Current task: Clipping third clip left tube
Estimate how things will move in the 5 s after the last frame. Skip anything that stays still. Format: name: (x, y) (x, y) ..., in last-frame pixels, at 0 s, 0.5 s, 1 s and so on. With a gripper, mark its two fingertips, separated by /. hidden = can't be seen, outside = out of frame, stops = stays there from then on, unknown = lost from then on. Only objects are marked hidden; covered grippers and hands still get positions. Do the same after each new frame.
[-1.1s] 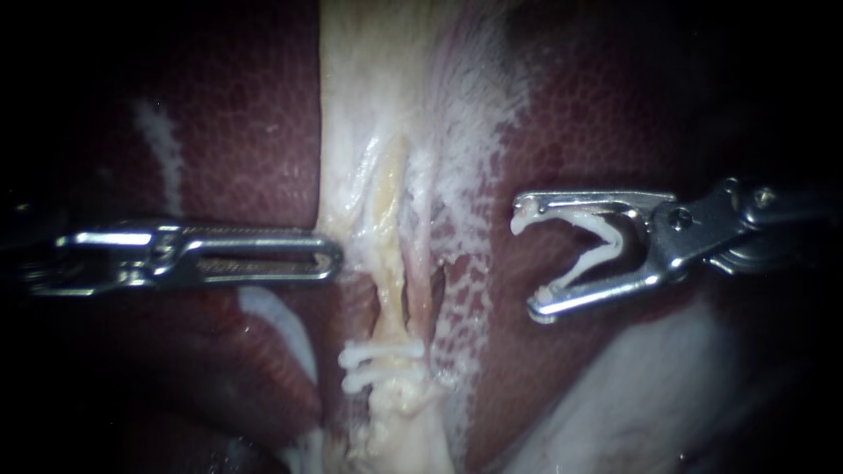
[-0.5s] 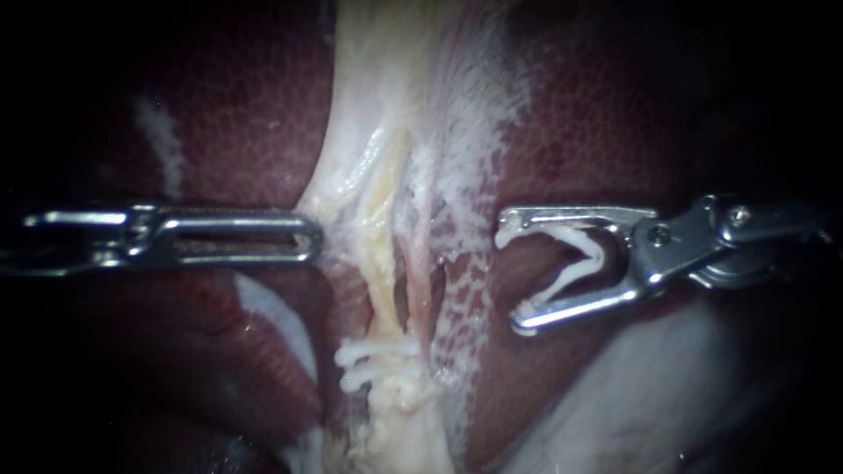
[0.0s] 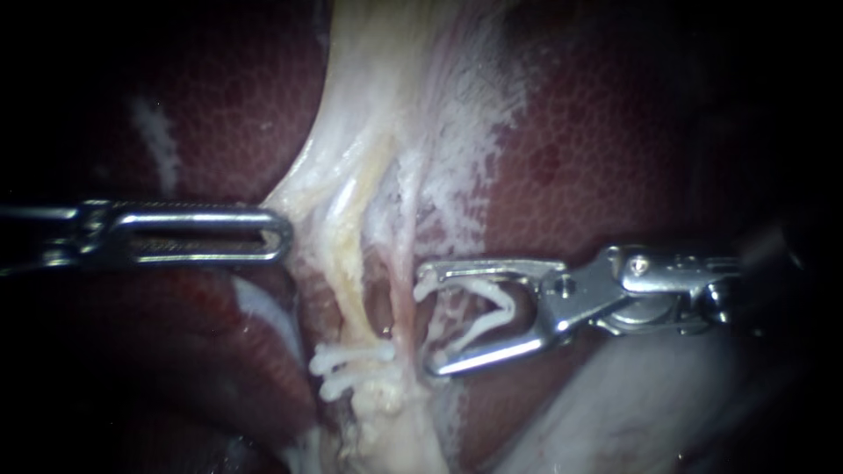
white surgical clip: (465, 316) (430, 324) (394, 331) (369, 330) (358, 315) (348, 300) (342, 291) (340, 286) (337, 282) (343, 279) (351, 271)
right gripper: (421, 273)/(432, 367) (385, 283)/(395, 374) (348, 293)/(358, 381) (321, 293)/(331, 378) (310, 280)/(320, 363) (299, 266)/(309, 347) (294, 259)/(303, 337) (291, 257)/(302, 331) (288, 254)/(300, 325) (293, 258)/(305, 319) (302, 263)/(307, 297)

